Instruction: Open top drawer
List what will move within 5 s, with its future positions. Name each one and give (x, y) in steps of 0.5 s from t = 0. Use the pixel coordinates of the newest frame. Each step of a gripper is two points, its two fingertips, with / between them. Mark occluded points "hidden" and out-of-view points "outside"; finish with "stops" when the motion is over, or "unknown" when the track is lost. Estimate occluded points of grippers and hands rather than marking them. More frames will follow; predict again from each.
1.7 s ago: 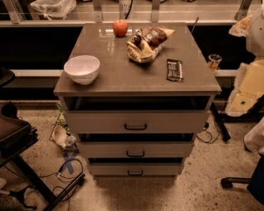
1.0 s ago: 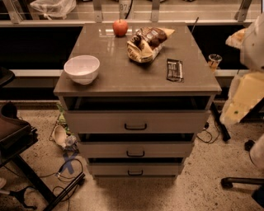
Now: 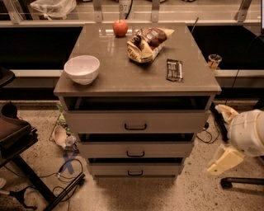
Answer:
robot gripper: (216, 107)/(207, 172) (207, 110)/(201, 174) (198, 112)/(193, 173) (177, 109)/(173, 166) (166, 104)/(163, 157) (161, 101)/(160, 150) (159, 104)/(157, 144) (157, 107)/(152, 136) (156, 108)/(151, 129) stops

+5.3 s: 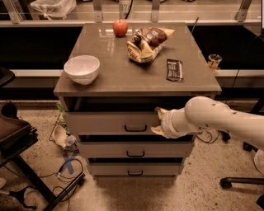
robot gripper: (156, 109)/(151, 129) (156, 109)/(151, 135) (156, 109)/(151, 140) (156, 108)/(152, 147) (157, 106)/(155, 155) (156, 102)/(155, 150) (158, 99)/(156, 147) (156, 105)/(154, 141) (156, 111)/(151, 136) (155, 116)/(153, 130) (155, 117)/(154, 129)

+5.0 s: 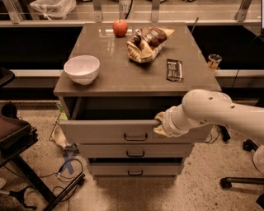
gray drawer with black handle: (137, 121) (137, 122) (137, 122) (137, 122) (137, 121) (137, 121) (137, 121) (137, 122) (137, 124) (137, 126) (137, 128)
robot gripper: (155, 117)/(154, 129) (154, 119)/(153, 130) (154, 120)/(153, 130) (154, 119)/(153, 139) (156, 113)/(155, 150) (158, 107)/(156, 155) (157, 110)/(153, 154) (156, 118)/(153, 143) (155, 123)/(154, 142) (155, 127)/(155, 142) (156, 131)/(157, 145)

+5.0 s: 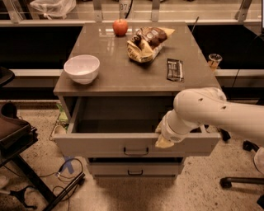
gray drawer with black handle: (137, 128) (137, 129) (137, 130) (137, 130) (137, 129) (137, 129) (137, 129) (137, 134) (137, 141) stops
robot gripper: (156, 131)/(157, 145) (156, 134)/(157, 149) (156, 135)/(158, 150) (158, 130)/(159, 152) (160, 117)/(160, 160) (163, 115)/(163, 165) (165, 121)/(167, 163) (176, 146)/(179, 169) (180, 159)/(181, 173) (180, 158)/(181, 172) (178, 151)/(180, 175)

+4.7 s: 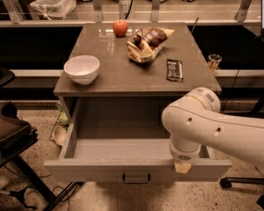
robot gripper: (180, 158)/(181, 172) (177, 147)/(180, 176) (173, 132)/(178, 163) (168, 114)/(175, 142) (163, 97)/(172, 121) (190, 108)/(198, 134) (199, 114)/(206, 140) (199, 116)/(205, 142) (193, 125)/(198, 144) (183, 137)/(187, 147) (180, 144)/(184, 149)

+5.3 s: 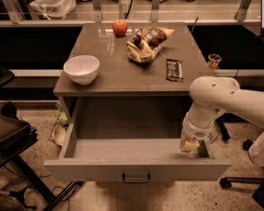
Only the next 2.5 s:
gray drawer with black handle: (137, 139) (137, 143) (137, 149) (138, 152) (138, 152) (138, 156)
robot gripper: (181, 147)/(185, 151) (185, 157)/(189, 161) (189, 168)/(193, 172) (192, 176)/(197, 180) (192, 176)/(197, 180) (194, 154)/(199, 191)

